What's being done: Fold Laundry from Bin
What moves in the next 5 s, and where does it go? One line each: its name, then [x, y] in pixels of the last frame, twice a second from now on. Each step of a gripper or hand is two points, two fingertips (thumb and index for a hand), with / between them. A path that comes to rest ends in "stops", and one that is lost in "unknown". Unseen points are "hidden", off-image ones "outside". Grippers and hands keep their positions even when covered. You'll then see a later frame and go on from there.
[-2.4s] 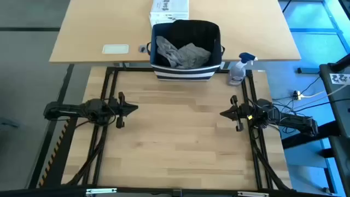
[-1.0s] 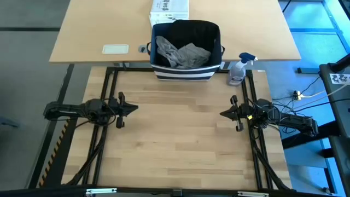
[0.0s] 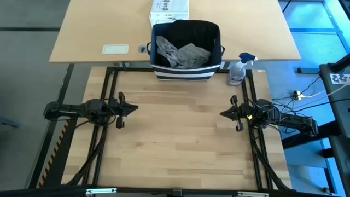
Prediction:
black t-shirt: [190, 38] [190, 38] [190, 38] [190, 38] [190, 38] [190, 38] [190, 38] [190, 38] [190, 37] [189, 34] [196, 33]
hand on the right: outside outside outside outside outside [221, 193]/[230, 182] [212, 181]/[228, 166] [216, 160]/[227, 148] [215, 157]/[222, 146] [218, 159]/[226, 149] [242, 181]/[254, 171]
robot's right gripper: [220, 114]/[220, 114] [231, 104]/[231, 104] [231, 86]/[231, 86] [225, 80]/[225, 80] [205, 64]/[207, 62] [197, 46]/[205, 40] [196, 34]/[203, 29] [196, 32]/[204, 25] [196, 33]/[203, 26] [201, 22]/[201, 22] outside

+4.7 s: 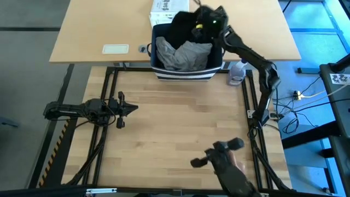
black t-shirt: [189, 32] [200, 34] [203, 31] [196, 35] [193, 39] [191, 46] [188, 52] stops
gray garment: [183, 56] [182, 58] [184, 61] [183, 67] [186, 68] stops
dark green garment: hidden hidden [218, 42] [209, 46] [203, 42] [199, 41] [195, 40] stops
hand on the right: [220, 162]/[230, 150] [257, 194]/[270, 184] outside outside [221, 176]/[244, 159] [221, 178]/[241, 160] [221, 179]/[239, 162] [218, 185]/[235, 169] [222, 192]/[237, 176] outside outside
robot's left gripper: [138, 108]/[138, 108] [138, 107]/[138, 108] [134, 96]/[135, 97] [134, 95]/[135, 98] [134, 95]/[136, 99] stops
robot's right gripper: [204, 11]/[204, 11] outside outside outside [206, 5]/[209, 3] [205, 22]/[215, 12] [203, 28]/[212, 22] [199, 36]/[206, 31] [204, 45]/[211, 40] [200, 52]/[207, 47] [199, 52]/[205, 48]

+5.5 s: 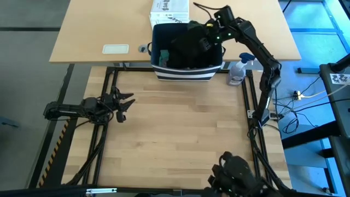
black t-shirt: [188, 52] [187, 53] [186, 56] [185, 56] [185, 56] [185, 56] [185, 57] [182, 58] [176, 54] [168, 47] [167, 46]
dark green garment: [194, 39] [200, 41] [197, 44] [196, 46] [195, 46] [195, 46] [195, 45] [195, 45] [193, 46] [191, 48] [191, 48]
hand on the right: outside outside outside outside outside outside outside [240, 196]/[248, 190] [249, 196]/[258, 190] outside outside
robot's left gripper: [134, 95]/[136, 100] [128, 87]/[130, 92] [143, 69]/[146, 75] [165, 46]/[170, 55] [179, 43]/[183, 53] [181, 47]/[181, 47] [178, 44]/[178, 44] [168, 42]/[168, 42] [150, 27]/[150, 27] [134, 14]/[134, 14] [132, 12]/[132, 12]
robot's right gripper: [199, 42]/[199, 42] [202, 27]/[202, 27] [192, 36]/[192, 36] [190, 40]/[190, 40] [191, 42]/[191, 42] [192, 41]/[192, 40] [198, 34]/[198, 33] [204, 31]/[209, 25] [205, 33]/[214, 21] [190, 54]/[193, 39] [177, 74]/[179, 60]

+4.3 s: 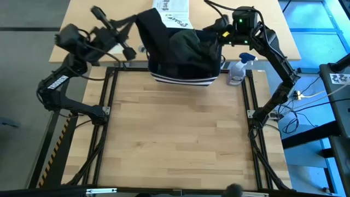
black t-shirt: [169, 48] [168, 47] [166, 45] [166, 45] [173, 39] [175, 48] [182, 77] [175, 100] [174, 108] [173, 115] [174, 132]
dark green garment: [191, 48] [191, 48] [190, 48] [190, 49] hidden hidden [186, 53] [186, 54] [186, 54] [186, 54] [185, 56]
robot's left gripper: [136, 16]/[136, 16] [132, 12]/[132, 12] [132, 12]/[132, 12] [130, 10]/[130, 10] [116, 9]/[116, 9] [92, 26]/[92, 26] [109, 65]/[109, 65] [147, 103]/[147, 103] [152, 124]/[152, 124] [142, 145]/[142, 145] [133, 169]/[133, 169]
robot's right gripper: [197, 45]/[201, 32] [179, 67]/[181, 53] [177, 67]/[181, 55] [188, 44]/[188, 44] [216, 7]/[216, 6] [227, 20]/[227, 20] [226, 57]/[226, 57] [191, 108]/[191, 108] [182, 134]/[182, 134] [195, 153]/[195, 153] [201, 179]/[201, 179]

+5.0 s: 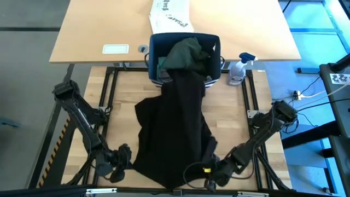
black t-shirt: [174, 132] [175, 132] [175, 131] [175, 131] [175, 131] [175, 131] [175, 132] [176, 132] [173, 136] [172, 142] [173, 143]
gray garment: [180, 76] [179, 80] [178, 83] stops
dark green garment: [185, 56] [184, 60] [184, 62] stops
robot's left gripper: [133, 169]/[133, 169] [138, 165]/[138, 165] [145, 159]/[144, 164] [157, 117]/[159, 124] [158, 88]/[160, 95] [158, 85]/[160, 93] [157, 83]/[159, 91] [157, 82]/[159, 89] [157, 81]/[158, 88] [158, 83]/[160, 90] [158, 85]/[160, 92]
robot's right gripper: [201, 179]/[201, 179] [200, 174]/[200, 173] [193, 173]/[194, 167] [192, 176]/[193, 166] [190, 153]/[192, 141] [188, 108]/[196, 100] [183, 98]/[189, 91] [186, 93]/[186, 93] [189, 127]/[189, 127] [203, 138]/[203, 138] [203, 120]/[208, 110]

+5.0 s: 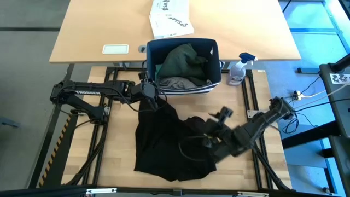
navy and white striped bin: [183, 66] [183, 66] [183, 66] [183, 63] [183, 51] [182, 41] [181, 41] [181, 40] [183, 38] stops
gray garment: [178, 84] [178, 84] [178, 82] [178, 77] [177, 63] [177, 52] [177, 50] [177, 48] stops
dark green garment: [183, 63] [183, 63] [182, 62] [181, 60] [180, 47] [179, 37] [179, 37] [179, 36] [182, 32] stops
white printed box: [171, 18] [171, 18] [171, 18] [171, 18] [171, 13] [170, 8] stops
hand on the left: outside outside outside outside outside [118, 190]/[113, 183] [117, 187]/[112, 180] [113, 182]/[107, 172] [110, 178]/[101, 169] outside outside
hand on the right: outside outside outside outside outside [216, 191]/[224, 184] [215, 185]/[223, 177] [217, 182]/[227, 173] [223, 180]/[235, 169] outside outside
robot's left gripper: [158, 85]/[160, 92] [157, 81]/[159, 89] [153, 82]/[154, 88] [153, 81]/[153, 82] [152, 65]/[152, 65] [150, 54]/[150, 54] [152, 54]/[152, 54] [148, 44]/[150, 47] [143, 31]/[148, 39] [156, 55]/[161, 65] [158, 115]/[158, 126]
robot's right gripper: [203, 120]/[208, 110] [202, 93]/[206, 83] [197, 92]/[198, 85] [200, 83]/[200, 83] [200, 66]/[200, 65] [197, 51]/[197, 51] [197, 52]/[197, 52] [198, 49]/[199, 47] [201, 40]/[209, 31] [196, 65]/[201, 55] [198, 119]/[201, 109]

